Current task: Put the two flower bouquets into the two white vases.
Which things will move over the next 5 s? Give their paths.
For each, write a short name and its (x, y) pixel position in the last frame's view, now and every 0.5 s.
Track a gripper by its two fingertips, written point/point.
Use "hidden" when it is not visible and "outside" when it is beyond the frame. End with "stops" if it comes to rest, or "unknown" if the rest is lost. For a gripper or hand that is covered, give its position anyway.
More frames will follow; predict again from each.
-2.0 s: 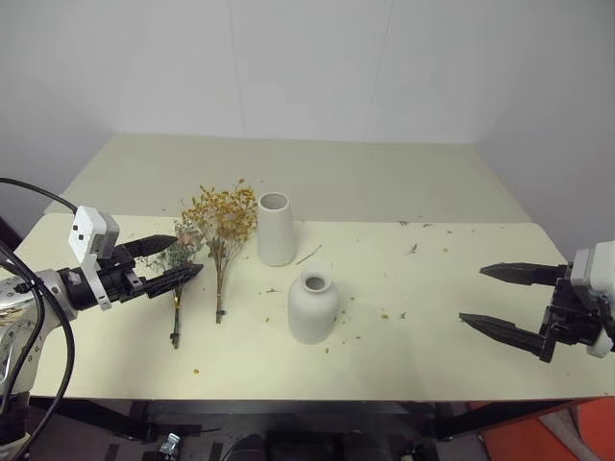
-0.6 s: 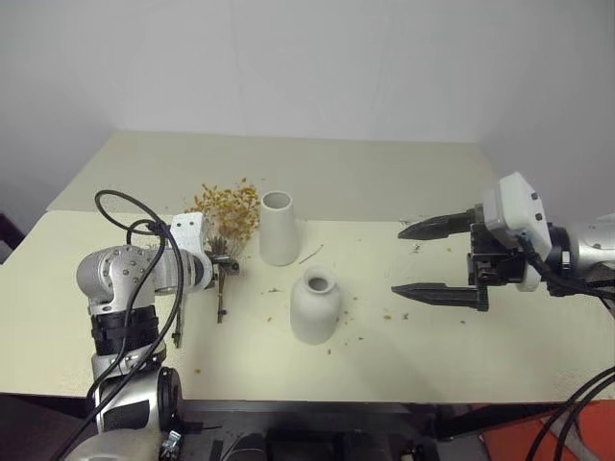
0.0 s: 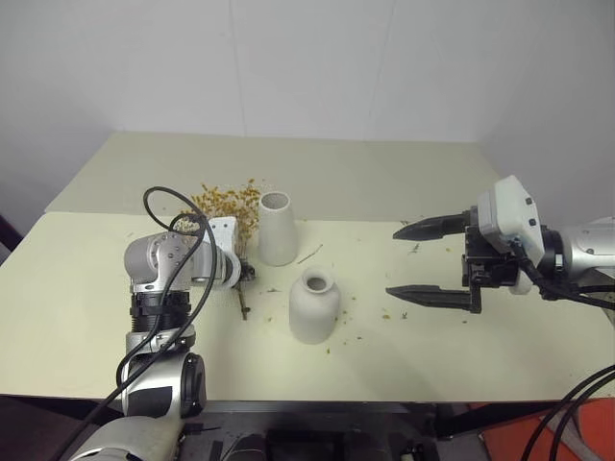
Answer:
yellow dried flower bouquet: (227, 233) (234, 211) (142, 100) (135, 12) (237, 30) (252, 45) (266, 70) (281, 110) (274, 119) (271, 140) (273, 152)
left gripper: (225, 263)/(235, 265) (224, 248)/(231, 250) (156, 170)/(162, 173) (188, 64)/(193, 67) (270, 99)/(273, 102) (274, 114)/(277, 117) (278, 141)/(282, 144) (274, 152)/(289, 161) (268, 156)/(286, 172) (249, 167)/(265, 192) (216, 171)/(235, 201)
right gripper: (392, 236)/(385, 290) (394, 236)/(386, 289) (389, 225)/(377, 276) (367, 203)/(341, 241) (361, 195)/(331, 232) (363, 201)/(331, 237) (359, 203)/(327, 238) stops

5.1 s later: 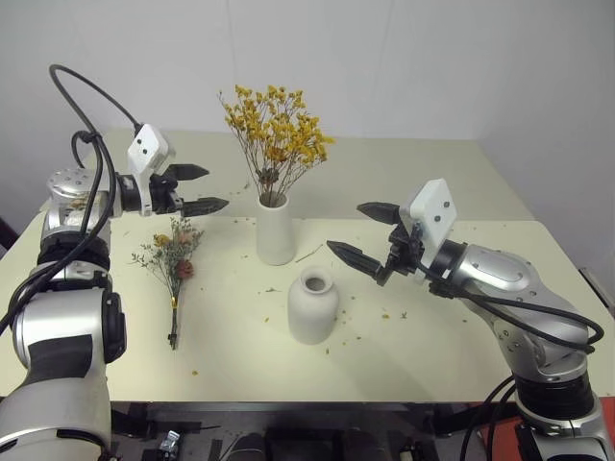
green bouquet with pine cone: (175, 270) (174, 271) (172, 271) (169, 273) (167, 273) (167, 273) (155, 248) (108, 122) (154, 26) (262, 50) (303, 86)
left gripper: (209, 172)/(229, 203) (177, 201)/(204, 224) (147, 233)/(180, 250) (136, 261)/(173, 271) (153, 280)/(184, 286) (165, 290)/(174, 292) (155, 272)/(161, 274) (123, 179)/(128, 182) (185, 108)/(189, 112) (280, 130)/(282, 134) (308, 168)/(310, 172)
right gripper: (357, 207)/(327, 242) (341, 215)/(317, 256) (325, 223)/(308, 271) (314, 233)/(302, 283) (318, 236)/(302, 284) (320, 232)/(305, 279) (321, 231)/(305, 278) (333, 228)/(314, 273) (366, 217)/(341, 257) (390, 225)/(359, 263) (404, 235)/(371, 273)

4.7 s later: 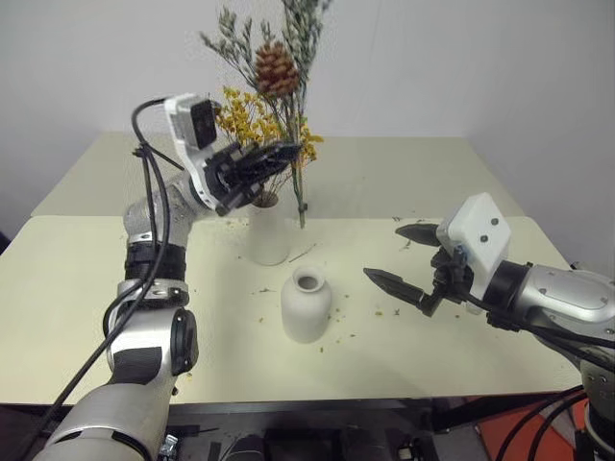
green bouquet with pine cone: (283, 63) (316, 100) (337, 135) (347, 161) (350, 179) (342, 222) (337, 246) stops
left gripper: (300, 144)/(302, 148) (314, 184)/(315, 188) (322, 215)/(324, 219) (327, 234)/(328, 238) (325, 246)/(327, 250) (318, 238)/(315, 268) (280, 229)/(272, 275) (218, 223)/(219, 268) (160, 237)/(177, 282) (135, 245)/(160, 291) (132, 243)/(159, 288)
right gripper: (395, 230)/(363, 269) (409, 238)/(376, 275) (410, 250)/(379, 289) (408, 258)/(378, 297) (407, 259)/(377, 298) (404, 257)/(376, 297) (408, 262)/(380, 302) (454, 266)/(427, 309) (481, 264)/(459, 308) (477, 271)/(462, 312) (475, 276)/(463, 318)

